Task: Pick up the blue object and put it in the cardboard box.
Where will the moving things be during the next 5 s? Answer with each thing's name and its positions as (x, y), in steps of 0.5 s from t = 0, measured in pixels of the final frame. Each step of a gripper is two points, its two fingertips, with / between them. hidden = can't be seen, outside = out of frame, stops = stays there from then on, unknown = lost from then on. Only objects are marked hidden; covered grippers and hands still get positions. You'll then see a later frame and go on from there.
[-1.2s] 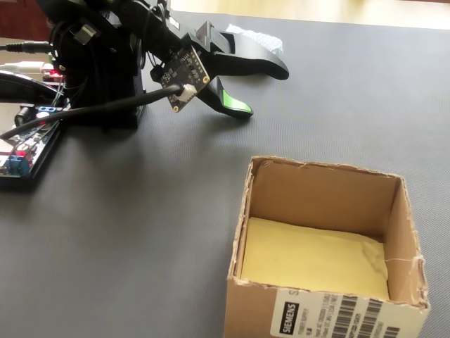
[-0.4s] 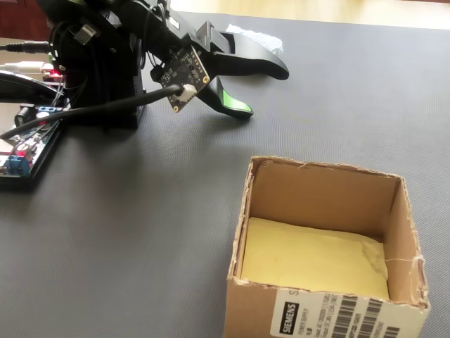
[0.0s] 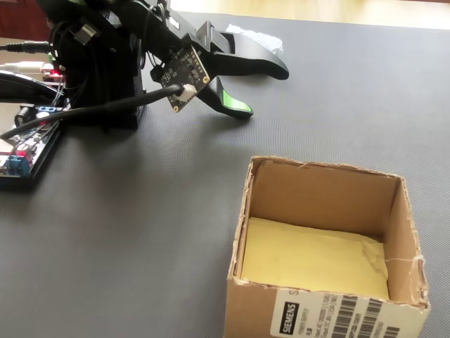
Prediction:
light blue thread spool: (251, 50) (251, 50) (251, 50) (251, 50) (251, 50) (251, 50) (251, 50) (264, 47) (283, 43) (301, 40) (300, 48)
black gripper with green pads: (252, 114)/(287, 76) (252, 114)/(287, 76) (249, 107)/(282, 67) (244, 96)/(274, 53) (232, 77)/(256, 32) (239, 46)/(260, 7) (225, 53)/(253, 23) (233, 59)/(264, 29) (253, 56)/(285, 25) (274, 52)/(306, 21) (278, 61)/(312, 28)

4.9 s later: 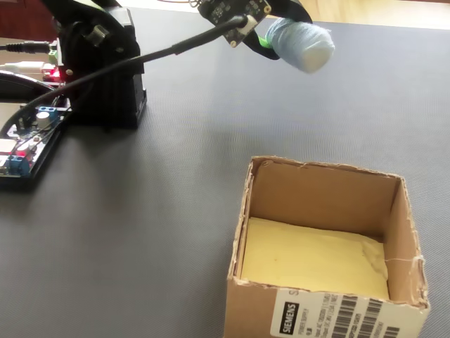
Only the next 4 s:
light blue thread spool: (300, 44) (302, 70) (311, 77) (320, 92) (332, 157) (345, 223) (352, 262) stops
black gripper with green pads: (278, 58)/(311, 25) (283, 80)/(320, 50) (289, 84)/(338, 58) (297, 89)/(354, 68) (316, 105)/(363, 77) (336, 121)/(373, 86) (339, 112)/(372, 70) (294, 94)/(328, 49) (255, 118)/(290, 78)

